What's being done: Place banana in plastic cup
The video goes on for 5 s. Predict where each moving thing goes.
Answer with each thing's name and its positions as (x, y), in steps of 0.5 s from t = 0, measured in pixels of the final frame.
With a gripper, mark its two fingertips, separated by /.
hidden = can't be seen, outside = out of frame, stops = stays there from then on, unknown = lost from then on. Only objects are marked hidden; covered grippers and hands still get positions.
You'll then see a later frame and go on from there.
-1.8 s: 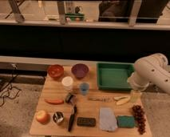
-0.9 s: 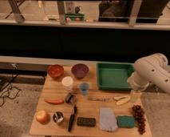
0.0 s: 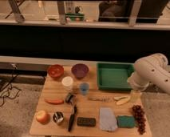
robot's right gripper: (133, 100)/(128, 81) (133, 100)/(128, 81) (133, 100)/(128, 81) (132, 100)/(127, 81) (131, 98)/(127, 79) (130, 98)/(127, 80) (130, 99)/(127, 81) (130, 99)/(126, 81) (130, 104)/(127, 86) (129, 106)/(125, 88) (127, 105)/(123, 88)

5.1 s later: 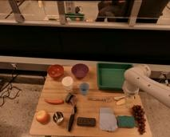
peeled banana: (124, 100) (124, 100) (124, 100) (124, 100) (124, 100) (124, 102) (124, 101) (124, 98) (123, 95) (120, 98) (115, 102)
robot's right gripper: (127, 105)/(123, 88) (129, 106)/(125, 90) (128, 107)/(124, 91) (127, 107)/(123, 91) (127, 108)/(124, 92) (126, 104)/(124, 97) (126, 103)/(125, 100) (126, 100)/(125, 97) (126, 97)/(125, 93) (123, 100)/(121, 97) (120, 104)/(118, 100)

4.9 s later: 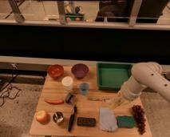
peeled banana: (117, 102) (108, 102) (99, 103) (90, 101) (85, 97) (83, 96) (81, 94) (80, 91) (81, 90) (80, 89) (79, 89)
robot's right gripper: (120, 104)/(117, 100) (120, 105)/(117, 101) (108, 106)/(106, 102) (93, 102)/(90, 99) (90, 96)/(88, 93) (91, 96)/(88, 93) (85, 94)/(82, 91) (86, 90)/(83, 87) (86, 89)/(84, 86) (85, 88)/(83, 85) (83, 89)/(81, 86)

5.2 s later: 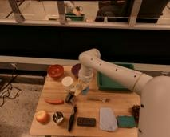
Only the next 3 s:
robot's right gripper: (82, 89)/(80, 86) (82, 88)/(79, 85) (82, 88)/(80, 86) (83, 89)/(78, 84) (86, 92)/(75, 81) stops

